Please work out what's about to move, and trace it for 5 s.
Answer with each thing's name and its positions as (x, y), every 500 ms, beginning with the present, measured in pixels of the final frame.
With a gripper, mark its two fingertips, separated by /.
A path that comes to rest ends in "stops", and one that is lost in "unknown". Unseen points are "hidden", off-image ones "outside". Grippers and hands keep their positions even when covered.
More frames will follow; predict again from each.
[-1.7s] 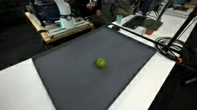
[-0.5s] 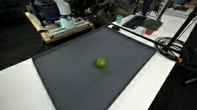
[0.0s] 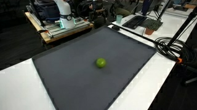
gripper: (95, 26)/(105, 23) (93, 29)/(103, 27) (90, 31)/(101, 28) (89, 30)/(101, 28) (88, 28)/(100, 27) (90, 31)/(101, 30) (91, 34)/(102, 33) (94, 33)/(105, 32) (94, 38)/(106, 35) (92, 46)/(103, 45) (93, 46)/(104, 45)

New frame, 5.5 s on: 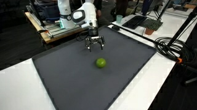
gripper: (91, 52)/(102, 50) (92, 55)/(103, 52) (95, 56)/(106, 53) (95, 58)/(105, 55) (94, 59)/(105, 57) (94, 61)/(104, 59) (97, 62)/(102, 61) (97, 62)/(102, 61) (98, 62)/(102, 61) (97, 62)/(102, 61) (97, 61)/(102, 59)

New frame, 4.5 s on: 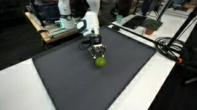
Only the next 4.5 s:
gripper: (97, 62)/(102, 61) (97, 60)/(102, 59) (97, 60)/(102, 59) (97, 59)/(102, 58) (97, 59)/(102, 58) (97, 59)/(102, 58) (98, 59)/(103, 58) (97, 59)/(102, 58) (98, 60)/(102, 58) (95, 59)/(104, 57)

